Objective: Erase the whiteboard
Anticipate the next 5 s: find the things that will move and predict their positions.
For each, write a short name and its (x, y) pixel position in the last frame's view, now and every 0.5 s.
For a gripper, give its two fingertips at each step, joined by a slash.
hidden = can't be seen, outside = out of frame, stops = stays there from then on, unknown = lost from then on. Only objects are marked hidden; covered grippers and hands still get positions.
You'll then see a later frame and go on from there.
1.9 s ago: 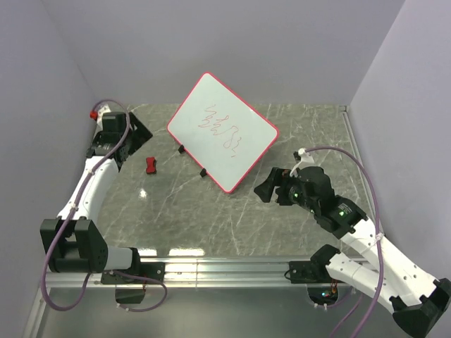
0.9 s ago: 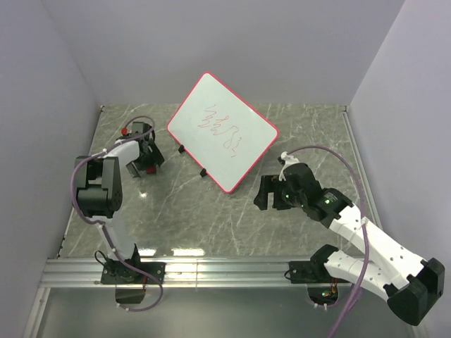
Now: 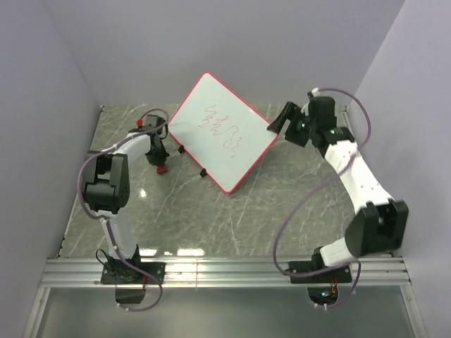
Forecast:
red bone-shaped eraser: (161, 165) (207, 129) (237, 144) (202, 162) (234, 153) (227, 153) (234, 139) (247, 121) (213, 130) (227, 134) (229, 127)
robot's left gripper: (161, 163)/(162, 163) (209, 126)/(209, 126) (246, 137)/(246, 137) (204, 158)/(204, 158) (236, 150)/(237, 150) (236, 149)/(236, 149) (210, 153)/(210, 153) (248, 117)/(249, 116) (206, 130)/(207, 130) (224, 131)/(225, 130) (233, 126)/(233, 126)
robot's right gripper: (269, 128)/(286, 137) (261, 115)/(268, 122) (259, 125)/(260, 126) (259, 126)/(260, 126) (259, 127)/(260, 128) (259, 128)/(260, 129) (258, 128)/(259, 129) (256, 132)/(257, 133) (252, 136)/(253, 137) stops

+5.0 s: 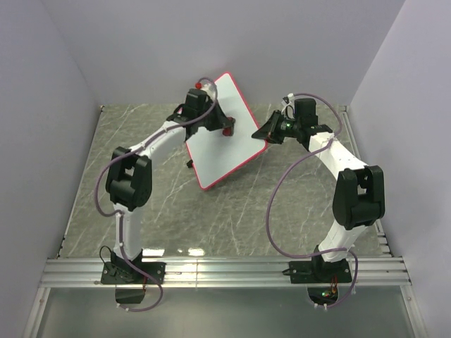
red bone-shaped eraser: (228, 127) (197, 118) (225, 126) (231, 119) (204, 121) (220, 118) (219, 117) (203, 117) (227, 112) (205, 111) (204, 109)
robot's left gripper: (230, 124)/(230, 124) (199, 116)/(199, 116) (218, 125)/(218, 125) (241, 114)/(241, 114) (200, 122)/(200, 122) (224, 117)/(224, 117) (216, 112)/(216, 112) (200, 115)/(201, 115) (230, 110)/(230, 110) (208, 108)/(209, 108) (206, 108)/(206, 108)
robot's right gripper: (253, 136)/(253, 137) (251, 139)/(252, 140) (250, 140)/(251, 140) (250, 140)/(250, 141) (248, 141)/(248, 141) (246, 143)/(247, 144) (245, 146)/(245, 147) (241, 146)/(242, 146) (239, 149)/(240, 149) (238, 152)/(239, 153) (234, 158)/(235, 158)

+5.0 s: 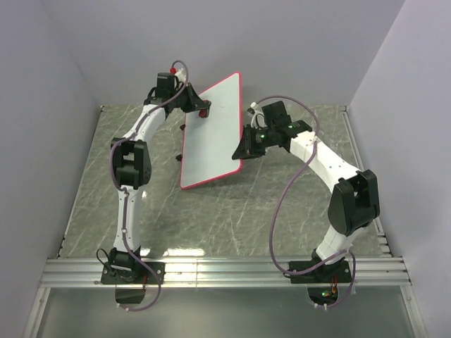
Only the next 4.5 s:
red-framed whiteboard: (212, 132) (204, 137) (200, 138) (198, 137) stops
red bone-shaped eraser: (204, 109) (228, 104) (201, 103) (148, 101) (140, 147) (138, 168) (139, 179) (142, 182) stops
robot's left gripper: (208, 107)/(208, 107) (238, 104)/(238, 104) (197, 97)/(198, 97) (147, 97)/(148, 97) (139, 144)/(140, 144) (136, 169)/(138, 168) (129, 187)/(144, 178) (122, 182)/(142, 168) (114, 130)/(135, 114) (104, 126)/(128, 109)
robot's right gripper: (233, 159)/(235, 159) (225, 175)/(227, 175) (230, 161)/(231, 161) (230, 140)/(231, 140) (223, 134)/(229, 136) (237, 131)/(249, 132) (253, 141)/(267, 142) (262, 154)/(277, 156) (285, 168)/(301, 170) (288, 178)/(305, 180)

